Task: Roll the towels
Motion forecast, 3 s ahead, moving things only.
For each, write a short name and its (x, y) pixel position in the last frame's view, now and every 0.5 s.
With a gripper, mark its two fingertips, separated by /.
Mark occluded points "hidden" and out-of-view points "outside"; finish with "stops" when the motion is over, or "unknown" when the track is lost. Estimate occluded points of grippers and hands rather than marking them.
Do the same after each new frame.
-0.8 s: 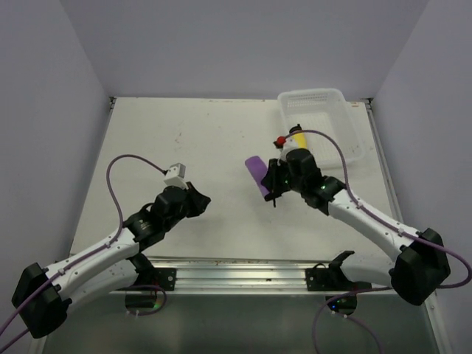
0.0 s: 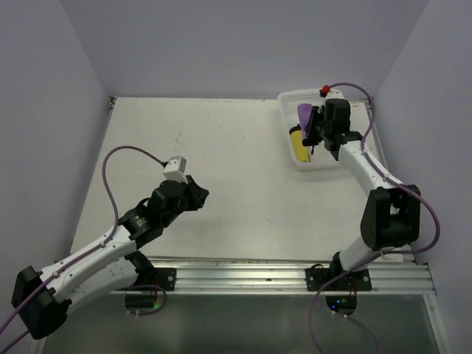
purple rolled towel: (307, 122) (309, 131) (311, 137) hidden hidden hidden (315, 140)
robot's left gripper: (205, 192)/(207, 191) (200, 188)/(204, 188) (197, 187)/(202, 187) (197, 188)/(202, 187) (196, 188)/(202, 188) (192, 181)/(198, 181) (167, 171)/(193, 167)
robot's right gripper: (307, 129)/(311, 129) (309, 137)/(313, 137) (312, 140)/(316, 140) (310, 142)/(316, 142) (308, 144)/(319, 143) (312, 131)/(327, 130) (299, 134)/(324, 136)

